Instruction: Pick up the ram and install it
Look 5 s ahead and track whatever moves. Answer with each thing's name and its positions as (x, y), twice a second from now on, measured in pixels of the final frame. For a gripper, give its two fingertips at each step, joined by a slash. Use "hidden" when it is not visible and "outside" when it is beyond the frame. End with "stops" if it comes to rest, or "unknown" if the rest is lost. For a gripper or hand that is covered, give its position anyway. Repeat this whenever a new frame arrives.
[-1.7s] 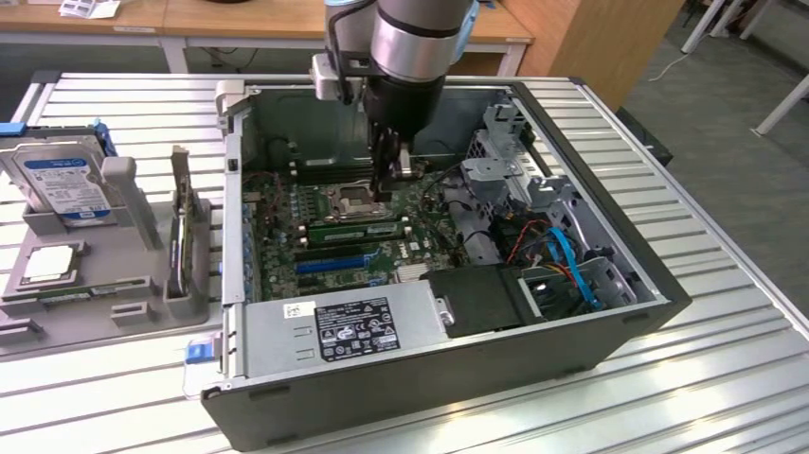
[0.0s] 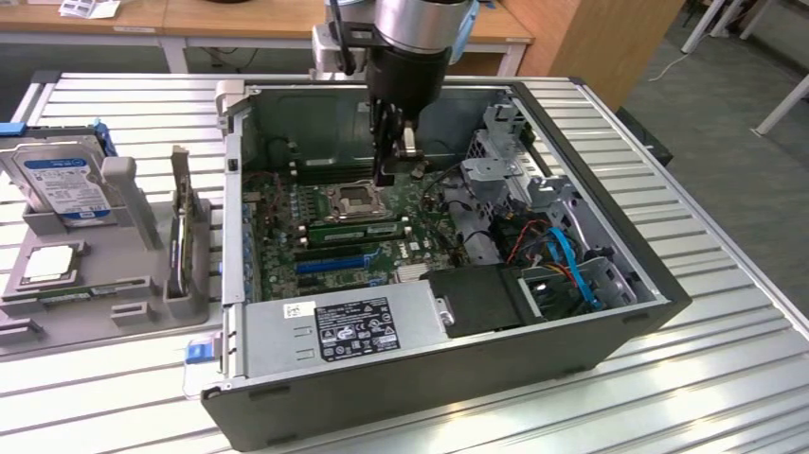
black robot gripper: (384, 185)/(384, 180) (383, 181)/(383, 176) (382, 177)/(382, 172) (382, 177)/(382, 172) (382, 177)/(382, 172) (384, 175)/(384, 170) (391, 171)/(391, 166) (398, 170)/(398, 165) (404, 170)/(404, 165) stops

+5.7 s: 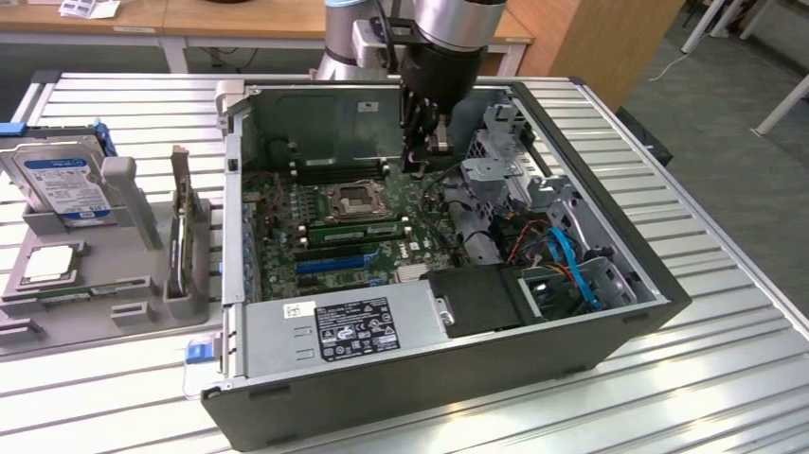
black robot gripper: (410, 173)/(410, 168) (409, 175)/(409, 170) (409, 178)/(409, 173) (408, 181)/(408, 176) (407, 184)/(407, 179) (406, 188)/(406, 183) (406, 191)/(406, 186) (405, 193)/(405, 188) (404, 196)/(404, 191) stops

